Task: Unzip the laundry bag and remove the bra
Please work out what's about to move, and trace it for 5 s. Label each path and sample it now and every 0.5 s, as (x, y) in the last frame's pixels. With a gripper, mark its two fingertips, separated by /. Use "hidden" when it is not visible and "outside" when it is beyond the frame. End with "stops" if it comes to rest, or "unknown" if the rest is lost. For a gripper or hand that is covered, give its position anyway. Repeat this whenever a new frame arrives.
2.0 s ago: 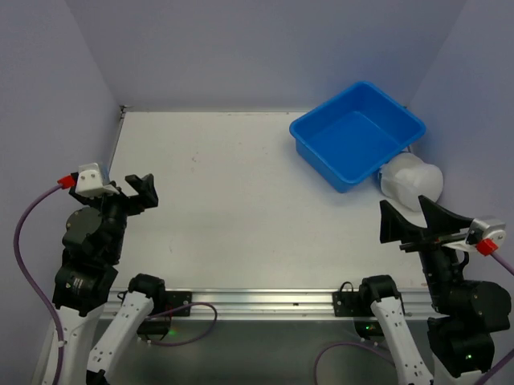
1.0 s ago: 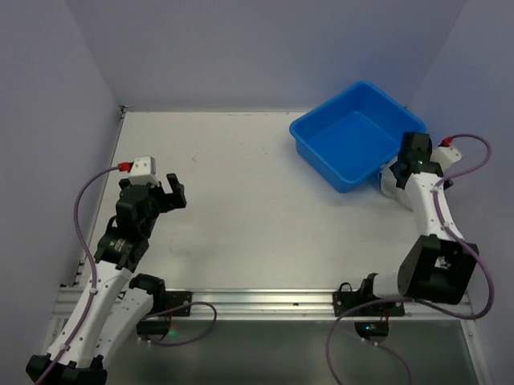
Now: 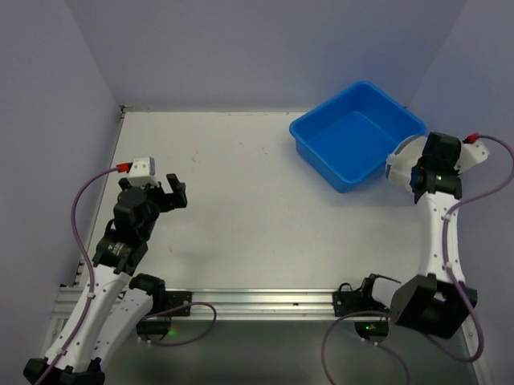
white mesh laundry bag: (418, 164) (299, 166) (242, 202) (249, 206) (250, 210) (252, 209) (255, 208) (254, 208) (254, 208) (252, 209) (251, 211)
robot's left gripper: (154, 186)/(183, 183) (158, 185)/(187, 184) (165, 185)/(194, 185) (185, 194)/(209, 193) (208, 215)/(226, 209) (216, 215)/(232, 208) (223, 191)/(242, 186) (215, 202)/(233, 196) (231, 223)/(246, 215) (245, 221)/(246, 221) (246, 220)/(246, 220)
robot's right gripper: (429, 174)/(430, 175) (321, 171)/(321, 171) (254, 207)/(255, 207) (268, 219)/(270, 222) (271, 212)/(278, 221) (281, 201)/(294, 205) (276, 217)/(289, 218) (271, 217)/(283, 218) (268, 218)/(280, 219) (267, 218)/(279, 218) (262, 228)/(272, 226)

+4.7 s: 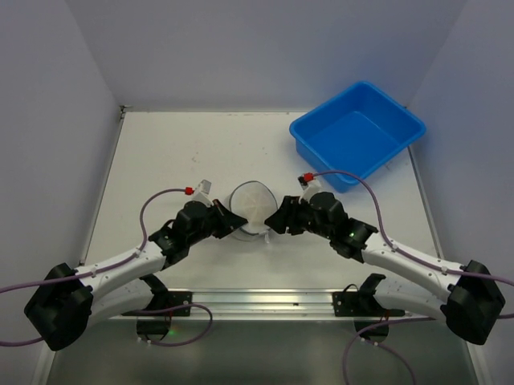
white mesh laundry bag: (251, 211) (250, 211) (249, 211) (248, 211) (246, 212) (245, 212) (245, 213) (247, 213) (258, 206) (261, 201) (261, 201)
robot's left gripper: (246, 220)/(246, 220) (246, 220)/(246, 220) (245, 219)/(245, 219) (244, 219)/(244, 219) (244, 218)/(244, 218) (243, 217)/(244, 217) (242, 219)/(242, 219) (240, 219)/(240, 219) (234, 205)/(249, 201) (231, 218)/(248, 209) (246, 206)/(248, 205)
robot's right gripper: (266, 221)/(277, 220) (265, 229)/(274, 228) (275, 230)/(283, 229) (266, 236)/(273, 233) (262, 234)/(269, 230) (262, 233)/(265, 230) (263, 233)/(264, 232) (271, 227)/(272, 227) (258, 227)/(258, 227) (249, 220)/(249, 220) (247, 222)/(247, 222)

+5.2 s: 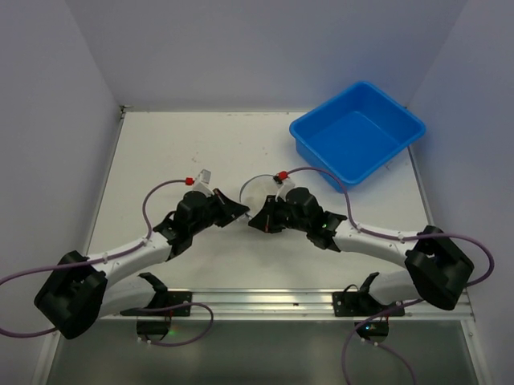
white mesh laundry bag: (261, 202) (257, 202) (264, 199) (264, 206) (263, 209) (261, 209) (261, 201) (263, 205) (264, 215) (259, 213) (257, 222)
robot's left gripper: (247, 207)/(247, 207) (234, 205)/(234, 205) (233, 183)/(247, 181) (223, 196)/(242, 188) (243, 203)/(243, 203) (240, 204)/(240, 204) (233, 173)/(251, 168) (232, 207)/(248, 200) (247, 205)/(247, 205) (237, 213)/(237, 213) (228, 217)/(233, 216)
robot's right gripper: (249, 223)/(250, 223) (274, 225)/(274, 225) (264, 229)/(264, 228) (240, 213)/(241, 213) (241, 218)/(242, 217) (288, 218)/(288, 218) (252, 220)/(252, 220) (243, 216)/(243, 216) (250, 220)/(250, 220) (295, 225)/(295, 225) (270, 215)/(282, 211)

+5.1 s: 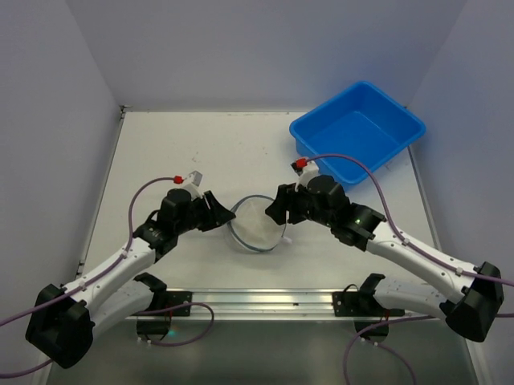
white mesh laundry bag: (256, 224) (256, 227) (256, 227) (257, 227) (257, 225) (257, 226) (256, 227) (258, 230) stops
robot's left gripper: (226, 217)/(234, 215) (224, 215)/(232, 213) (235, 210)/(243, 208) (246, 198)/(247, 198) (238, 203)/(238, 203) (231, 217)/(231, 217) (227, 216)/(234, 215) (229, 213)/(238, 211) (232, 208)/(241, 206) (245, 203)/(255, 202) (247, 209)/(247, 209)
robot's right gripper: (267, 210)/(281, 205) (269, 226)/(284, 224) (274, 230)/(289, 227) (274, 229)/(288, 227) (287, 224)/(302, 223) (256, 200)/(280, 198) (244, 217)/(267, 214) (258, 221)/(260, 221) (265, 211)/(266, 210) stops

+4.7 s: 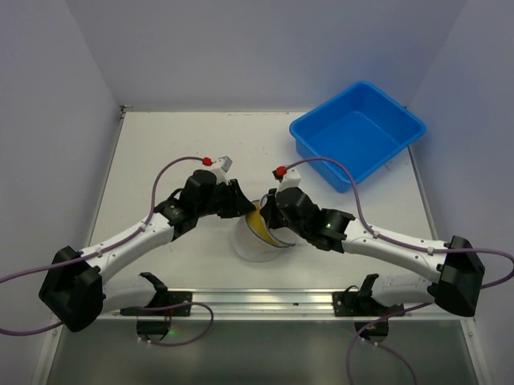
white mesh laundry bag: (262, 231) (261, 232) (265, 234) (271, 237) stops
yellow bra: (263, 224) (262, 224) (261, 223) (260, 221) (259, 222) (258, 222) (264, 209) (331, 145) (378, 110) (362, 135) (355, 134)
robot's left gripper: (247, 208)/(254, 207) (243, 211)/(243, 211) (237, 211)/(237, 211) (234, 214)/(234, 214) (231, 219)/(231, 219) (232, 219)/(232, 219) (230, 217)/(230, 217) (230, 219)/(230, 219) (231, 221)/(231, 221) stops
robot's right gripper: (262, 211)/(262, 210) (266, 213)/(268, 213) (297, 219)/(310, 220) (296, 220)/(321, 221) (257, 219)/(280, 218) (253, 226)/(265, 223) (261, 217)/(262, 216) (331, 115)/(331, 115) (385, 96)/(386, 96) (361, 115)/(361, 115) (362, 116)/(375, 132)

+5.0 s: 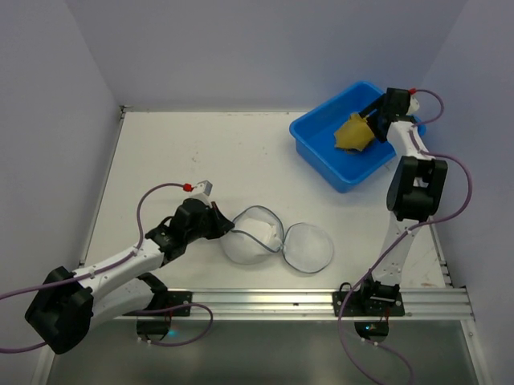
white mesh laundry bag: (272, 238) (273, 237) (271, 237) (270, 247) (266, 249) (264, 244) (257, 262) (253, 265) stops
white bra: (255, 237) (256, 236) (255, 237) (252, 242) (249, 244) (252, 237) (247, 225) (271, 155) (344, 100) (352, 122) (340, 140)
robot's left gripper: (233, 224)/(233, 224) (234, 221)/(234, 221) (234, 219)/(234, 219) (229, 224)/(229, 224) (226, 235)/(226, 235) (229, 227)/(229, 227) (235, 226)/(235, 226) (238, 222)/(238, 222) (236, 224)/(236, 224) (234, 223)/(234, 223) (229, 225)/(229, 225)
robot's right gripper: (363, 117)/(376, 133) (333, 111)/(356, 125) (255, 226)/(272, 221) (240, 242)/(263, 232) (247, 239)/(248, 239) (251, 235)/(251, 234) (247, 223)/(247, 222) (266, 155)/(266, 155) (373, 84)/(374, 84) (370, 109)/(371, 109) (335, 132)/(336, 132)

